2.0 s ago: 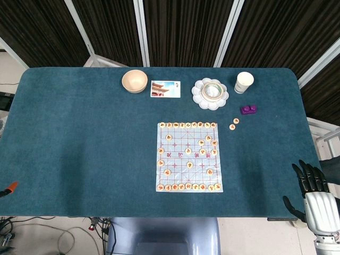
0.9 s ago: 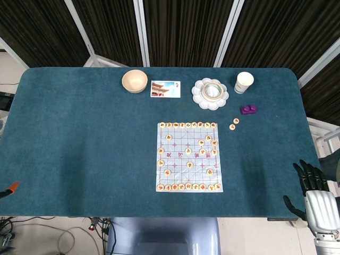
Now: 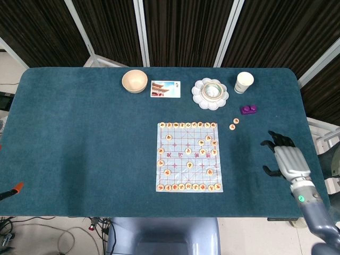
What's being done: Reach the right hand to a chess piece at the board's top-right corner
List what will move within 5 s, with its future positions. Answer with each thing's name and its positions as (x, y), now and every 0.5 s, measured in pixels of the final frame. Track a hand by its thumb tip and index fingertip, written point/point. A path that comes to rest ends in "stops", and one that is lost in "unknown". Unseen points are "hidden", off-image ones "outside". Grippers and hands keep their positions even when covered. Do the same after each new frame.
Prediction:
right robot hand: (264, 167)/(261, 144) (239, 154)/(236, 138) (229, 155)/(227, 141) (222, 156)/(220, 142) (217, 157)/(215, 144) (215, 158)/(214, 145) (215, 158)/(214, 147) (215, 158)/(214, 147) stops

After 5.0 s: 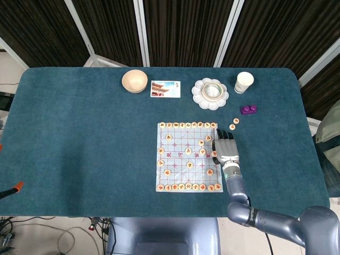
round wooden chess piece with red character: (215, 154) (216, 152) (217, 147) (215, 143) stops
right robot hand: (214, 158)/(214, 150) (215, 156)/(215, 148) (216, 151)/(216, 143) (214, 148)/(214, 139) stops

